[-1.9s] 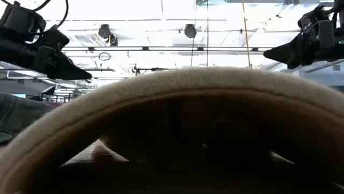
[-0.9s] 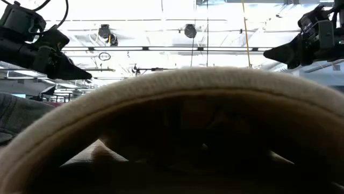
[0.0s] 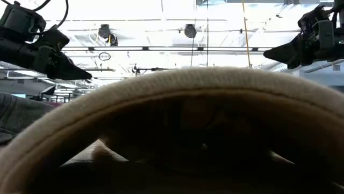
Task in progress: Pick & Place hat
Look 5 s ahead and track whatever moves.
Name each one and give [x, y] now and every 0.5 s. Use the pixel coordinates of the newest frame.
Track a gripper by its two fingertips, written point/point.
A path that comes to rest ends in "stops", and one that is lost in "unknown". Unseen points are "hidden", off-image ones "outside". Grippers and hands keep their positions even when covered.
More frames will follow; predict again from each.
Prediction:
robot's left gripper: [93, 77]/[92, 77] [93, 77]/[92, 77] [93, 77]/[92, 77] [93, 77]/[92, 76] [93, 76]/[93, 76] [96, 66]/[96, 64] [98, 52]/[98, 50] [96, 53]/[95, 51] [96, 53]/[96, 53] [96, 43]/[96, 43] [93, 36]/[93, 36]
robot's right gripper: [267, 63]/[267, 63] [267, 63]/[267, 63] [267, 63]/[267, 63] [267, 63]/[267, 63] [267, 63]/[267, 63] [267, 63]/[267, 63] [267, 61]/[267, 61] [266, 54]/[266, 54] [263, 59]/[263, 59] [250, 55]/[250, 55] [223, 75]/[222, 75]

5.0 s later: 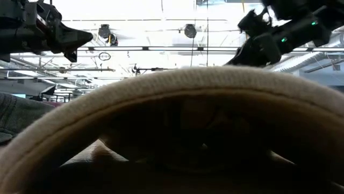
robot's left gripper: [93, 36]/[93, 36] [93, 45]/[91, 43] [93, 52]/[91, 50] [91, 61]/[90, 60] [93, 52]/[91, 51] [92, 55]/[91, 53] [92, 58]/[91, 57] [93, 58]/[92, 57] [92, 61]/[91, 59] [93, 61]/[92, 60] [95, 62]/[94, 60]
robot's right gripper: [223, 75]/[222, 75] [223, 104]/[223, 103] [225, 109]/[224, 109] [225, 96]/[225, 96] [233, 63]/[233, 63] [241, 70]/[241, 70] [247, 89]/[247, 89] [248, 92]/[248, 91] [245, 91]/[245, 88] [247, 92]/[250, 92] [241, 90]/[244, 89]

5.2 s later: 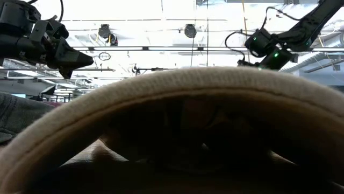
robot's left gripper: [95, 62]/[94, 60] [94, 65]/[93, 64] [94, 65]/[93, 64] [93, 67]/[93, 66] [93, 67]/[93, 66] [93, 67]/[93, 66] [93, 67]/[93, 66] [93, 67]/[93, 66] [93, 66]/[93, 65] [93, 67]/[93, 66] [93, 69]/[92, 68]
robot's right gripper: [237, 95]/[242, 95] [244, 101]/[247, 100] [250, 98]/[251, 97] [250, 97]/[252, 96] [254, 100]/[255, 99] [253, 94]/[253, 94] [260, 81]/[260, 81] [259, 79]/[259, 79] [262, 83]/[262, 83] [256, 96]/[256, 96] [254, 95]/[253, 94]

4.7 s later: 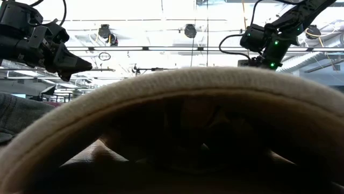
robot's right gripper: [251, 93]/[251, 93] [256, 97]/[256, 95] [252, 84]/[253, 84] [265, 85]/[265, 86] [268, 97]/[268, 97] [273, 108]/[273, 108] [275, 108]/[275, 108] [269, 105]/[269, 105] [270, 103]/[270, 103] [259, 92]/[260, 92] [258, 84]/[257, 85]

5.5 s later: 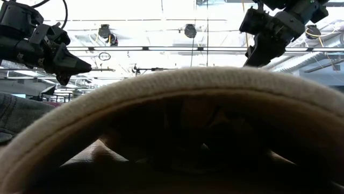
robot's left gripper: [93, 69]/[92, 68] [91, 42]/[90, 40] [90, 39]/[88, 37] [97, 53]/[92, 47] [104, 58]/[100, 52] [112, 58]/[111, 53] [131, 64]/[130, 60] [144, 74]/[142, 69] [150, 80]/[147, 75] [146, 90]/[146, 88] [144, 93]/[144, 90]
robot's right gripper: [246, 69]/[244, 71] [235, 71]/[234, 73] [235, 70]/[233, 72] [229, 68]/[228, 70] [229, 69]/[227, 70] [224, 71]/[223, 71] [221, 71]/[221, 71] [227, 82]/[226, 81] [232, 83]/[231, 83] stops

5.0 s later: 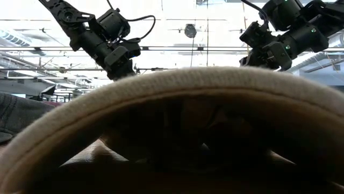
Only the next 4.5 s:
beige cap: hidden hidden hidden hidden [129, 84] [107, 79] [100, 86] [94, 101] hidden hidden
robot's left gripper: [144, 93]/[144, 90] [144, 103]/[144, 102] [144, 111]/[144, 110] [148, 99]/[148, 99] [126, 73]/[126, 73] [109, 67]/[109, 68] [100, 79]/[100, 79] [93, 97]/[93, 97] [96, 97]/[96, 97] [94, 96]/[91, 98]
robot's right gripper: [232, 81]/[231, 81] [232, 80]/[231, 80] [234, 83]/[232, 83] [236, 86]/[234, 85] [239, 90]/[237, 89] stops

